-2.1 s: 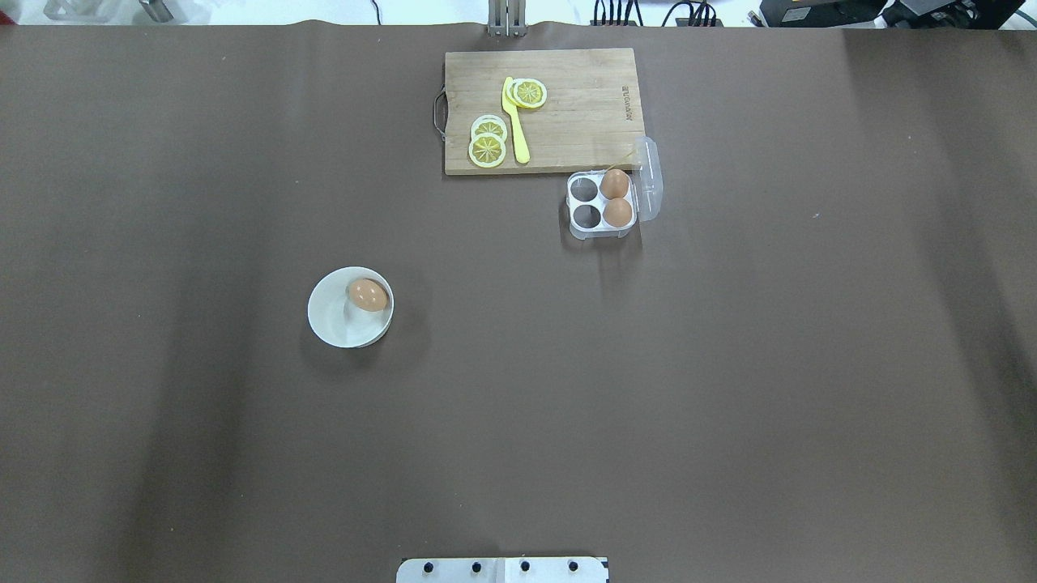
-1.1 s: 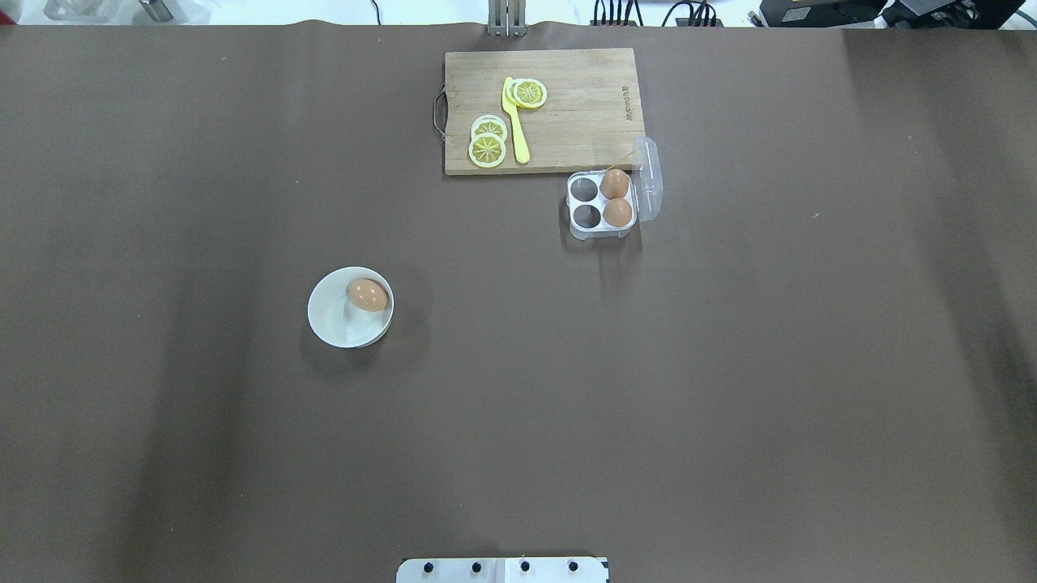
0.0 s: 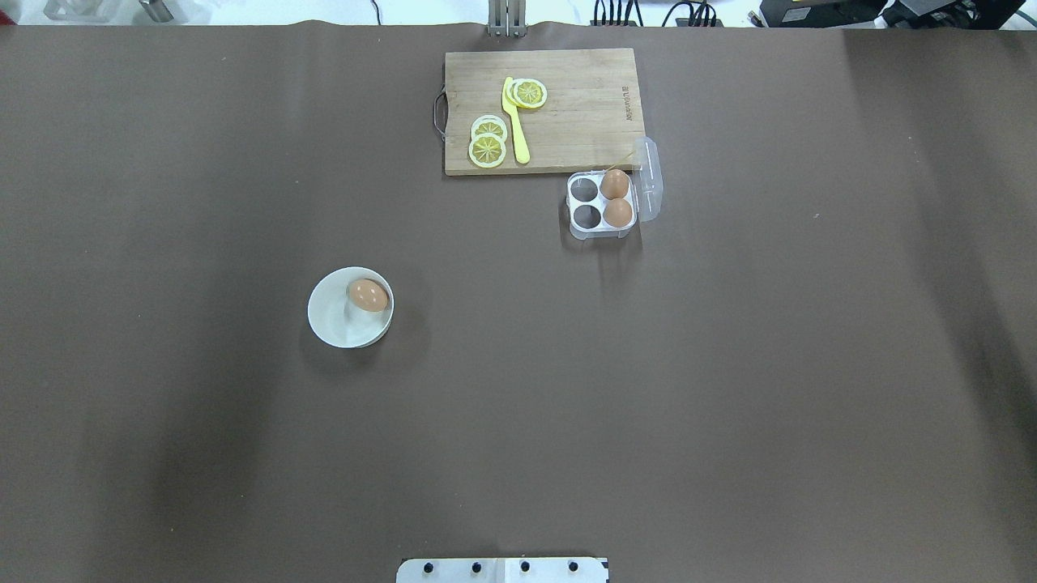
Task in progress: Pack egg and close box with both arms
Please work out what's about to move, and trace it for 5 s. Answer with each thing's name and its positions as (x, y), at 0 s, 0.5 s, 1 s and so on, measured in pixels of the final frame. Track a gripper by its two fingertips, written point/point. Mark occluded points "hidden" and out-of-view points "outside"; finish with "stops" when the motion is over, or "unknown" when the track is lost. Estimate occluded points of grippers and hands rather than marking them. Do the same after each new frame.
robot's left gripper: outside (54, 248)/(116, 215) (253, 279)/(308, 240) (324, 317)/(368, 288) (333, 318)/(370, 295) (341, 315)/(378, 294) (345, 315)/(381, 294) (351, 313)/(385, 293) (352, 312)/(384, 294) (358, 310)/(385, 294) (362, 301)/(386, 287)

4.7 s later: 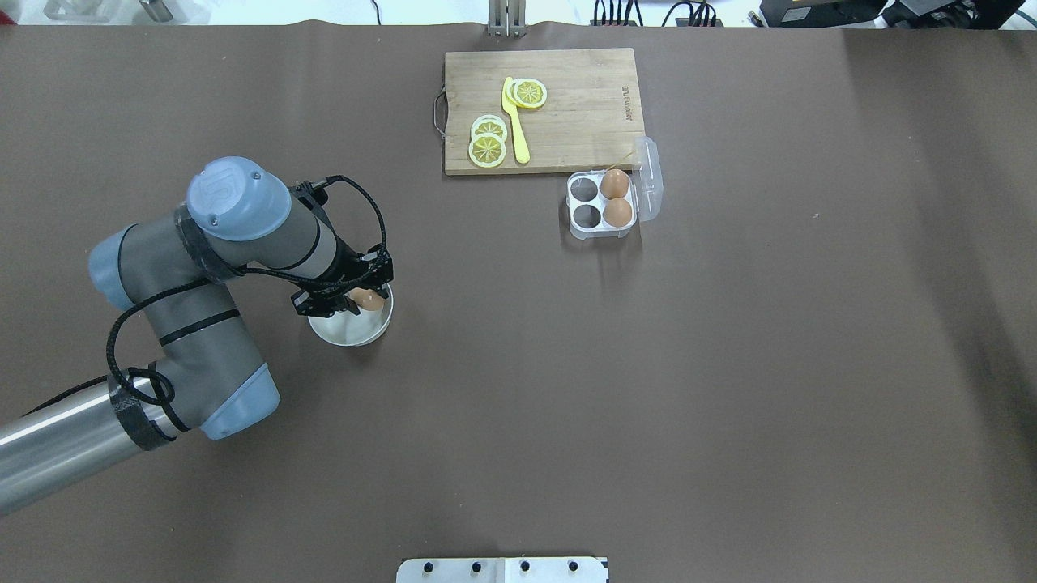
brown egg: (365, 296) (368, 275) (383, 248) (430, 190) (475, 173) (516, 174) (553, 177) (574, 185) (596, 194) (589, 191) (586, 191)
robot's left gripper: (360, 309)/(385, 294) (362, 291)/(387, 275) (375, 259)/(401, 245) (428, 189)/(455, 181) (482, 152)/(509, 148) (520, 165)/(547, 168) (546, 190)/(573, 196) (565, 194)/(591, 204) (584, 196)/(609, 208) (571, 196)/(595, 209) (569, 199)/(592, 213)

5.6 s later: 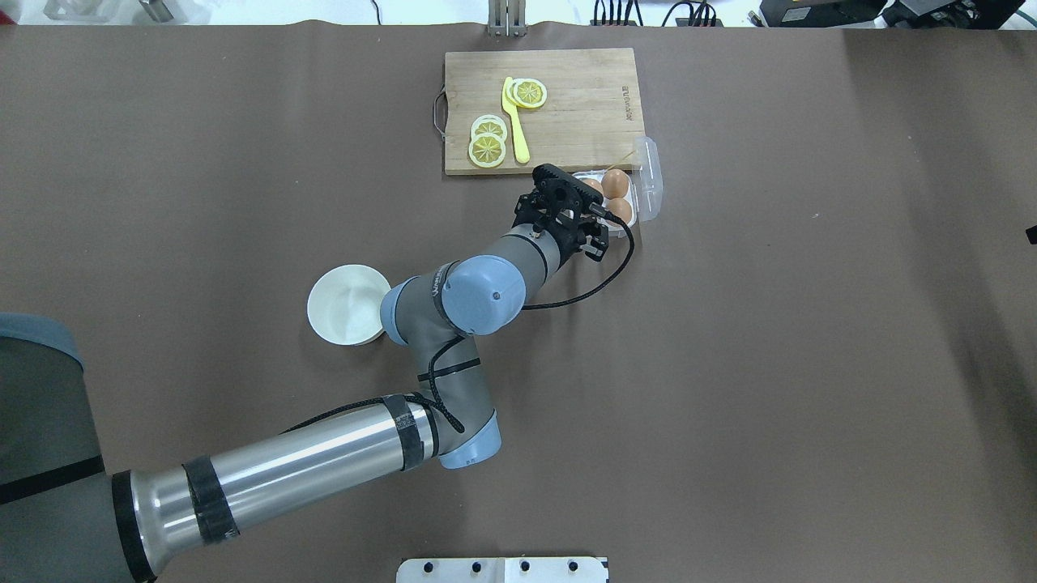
robot's left gripper: (575, 201)/(599, 215) (580, 200)/(604, 216) (578, 185)/(618, 213) (481, 123)/(515, 140) (226, 79)/(260, 78) outside/(48, 72) outside outside outside outside outside
robot's right gripper: outside outside outside (1035, 233)/outside (1022, 200)/outside (890, 161)/(950, 160) (733, 164)/(772, 168) (657, 165)/(657, 165) (608, 160)/(608, 160) (726, 139)/(726, 139) (941, 156)/(941, 156)

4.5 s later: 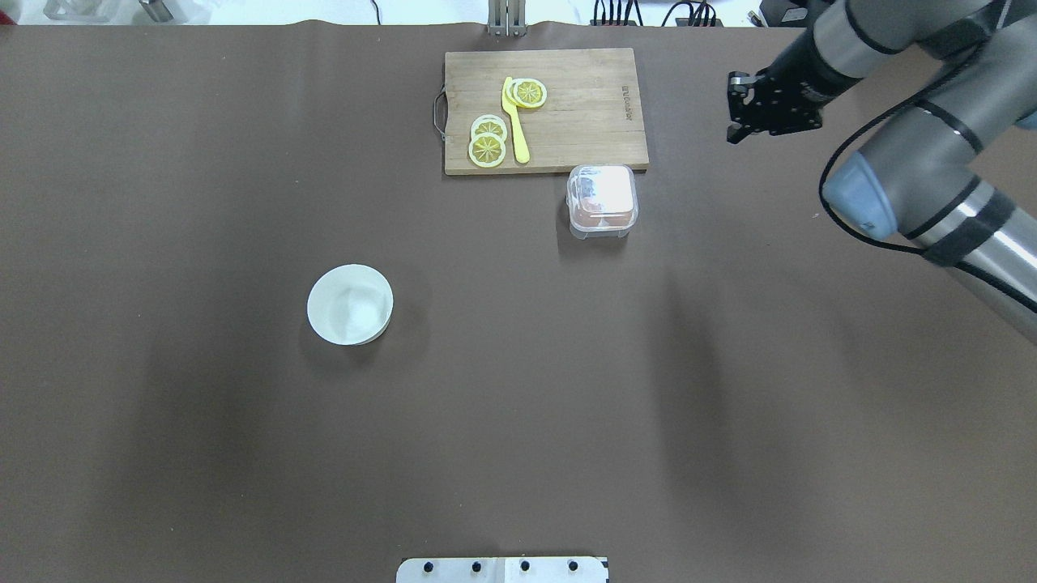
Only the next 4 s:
robot's right gripper: (738, 138)/(738, 138) (953, 158)/(953, 158) outside outside outside outside outside outside outside

